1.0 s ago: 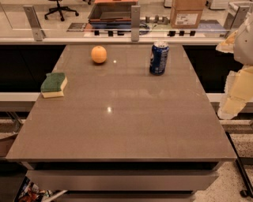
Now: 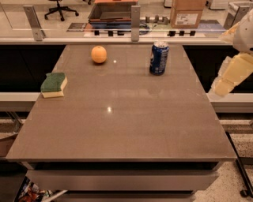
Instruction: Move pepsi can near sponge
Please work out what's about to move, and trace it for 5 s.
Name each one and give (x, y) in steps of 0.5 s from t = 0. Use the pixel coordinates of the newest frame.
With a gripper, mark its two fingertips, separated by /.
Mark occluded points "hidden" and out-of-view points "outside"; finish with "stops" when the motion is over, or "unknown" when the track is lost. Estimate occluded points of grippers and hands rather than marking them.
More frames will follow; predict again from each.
blue pepsi can: (159, 58) (159, 58) (159, 58) (159, 58) (159, 58) (159, 58) (159, 58) (159, 58) (157, 59) (155, 59) (154, 59)
robot gripper: (212, 96)/(220, 38) (198, 85)/(216, 35) (184, 78)/(207, 36) (171, 70)/(198, 37) (162, 62)/(191, 37) (156, 60)/(183, 39) (150, 60)/(177, 41) (148, 60)/(170, 44) (149, 56)/(161, 48) (149, 56)/(157, 50) (148, 56)/(156, 50)

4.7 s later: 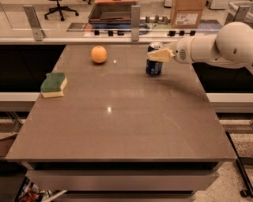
blue pepsi can: (155, 59) (153, 59) (148, 56) (139, 53) (122, 56) (107, 63) (97, 70) (91, 75) (88, 76) (85, 76) (84, 76)
robot gripper: (149, 56)/(157, 50) (147, 56)/(155, 49) (142, 53)/(150, 46) (132, 52)/(141, 43) (114, 55)/(123, 46) (99, 62)/(108, 52) (88, 70)/(97, 59) (81, 76)/(90, 65) (79, 78)/(88, 66) (77, 78)/(86, 66) (75, 78)/(84, 66)

